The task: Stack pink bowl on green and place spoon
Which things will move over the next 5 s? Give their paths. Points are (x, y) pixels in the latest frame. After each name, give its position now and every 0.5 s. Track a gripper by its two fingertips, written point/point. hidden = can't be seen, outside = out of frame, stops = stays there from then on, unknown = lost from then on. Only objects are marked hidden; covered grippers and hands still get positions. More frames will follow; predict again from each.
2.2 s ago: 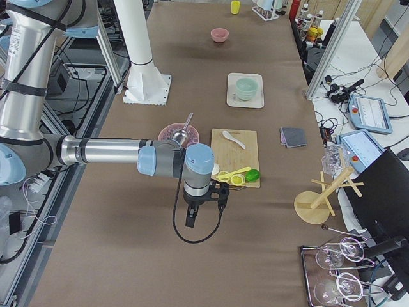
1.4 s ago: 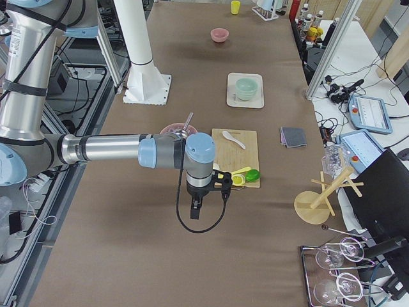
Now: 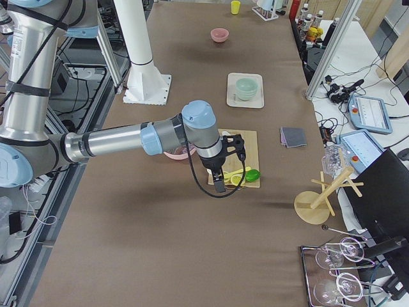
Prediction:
small pink bowl: (220, 35) (220, 35) (220, 35) (220, 35) (221, 35) (223, 36) (225, 37) (232, 44) (239, 55) (240, 67) (244, 75)
robot's left gripper: outside outside outside (231, 13)/(227, 17) (227, 24)/(223, 29) (226, 30)/(224, 31) (225, 32)/(225, 32) (236, 37)/(236, 37) (240, 49)/(240, 49) (239, 62)/(239, 62) (244, 69)/(244, 69)
robot's right gripper: (219, 170)/(223, 191) (223, 174)/(228, 194) (225, 169)/(228, 190) (228, 163)/(228, 180) (227, 162)/(228, 179) stops

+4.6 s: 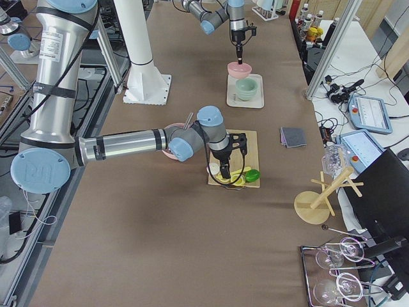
small pink bowl: (240, 70) (245, 77) (246, 80) (247, 83) stops
robot's left gripper: (240, 64)/(240, 64) (245, 70)/(245, 70) (247, 74)/(247, 75) (246, 77)/(246, 77) (247, 77)/(247, 78) (246, 78)/(246, 78) (246, 77)/(246, 78) (246, 69)/(244, 75) (243, 43)/(239, 49) (244, 14)/(239, 20) (240, 1)/(236, 6)
robot's right gripper: (228, 160)/(229, 177) (228, 160)/(229, 177) (228, 160)/(229, 177) (228, 160)/(229, 177) (228, 160)/(229, 177) (229, 160)/(229, 177) (228, 160)/(229, 177) (229, 159)/(230, 176) (236, 147)/(236, 164) (242, 128)/(239, 143) (242, 122)/(237, 135)

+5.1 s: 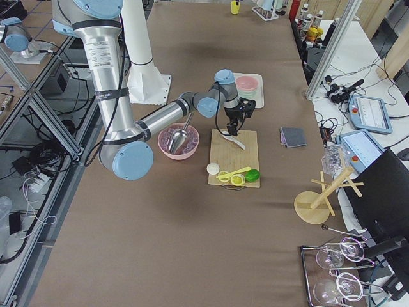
white spoon: (233, 139) (233, 140) (233, 140) (233, 140) (233, 140) (233, 140) (238, 125) (246, 103) (251, 87) (253, 80) (247, 83)
robot's right gripper: (242, 123)/(236, 135) (240, 135)/(234, 145) (240, 139)/(234, 147) (238, 143)/(236, 146) (238, 143)/(235, 147) (238, 142)/(236, 146) (242, 136)/(240, 138) (251, 108)/(250, 110) (258, 87)/(257, 89) (257, 83)/(256, 84) (250, 86)/(249, 87)

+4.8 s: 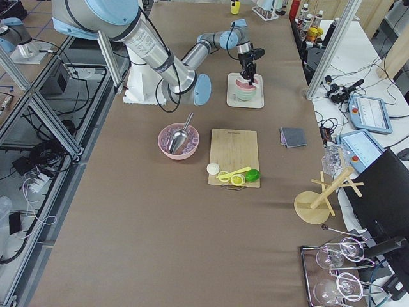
robot's left gripper: (235, 1)/(232, 6) (235, 1)/(232, 6) (235, 2)/(232, 6) (234, 2)/(231, 6) outside/(228, 4) outside/(226, 1) stops
robot's right gripper: (252, 84)/(251, 85) (249, 87)/(248, 88) (253, 81)/(248, 86) (261, 80)/(256, 88) (269, 95)/(268, 106) (271, 140)/(277, 155) (234, 201)/(239, 222) (214, 214)/(215, 236) (212, 210)/(214, 233) (208, 213)/(209, 236) (206, 213)/(207, 236)

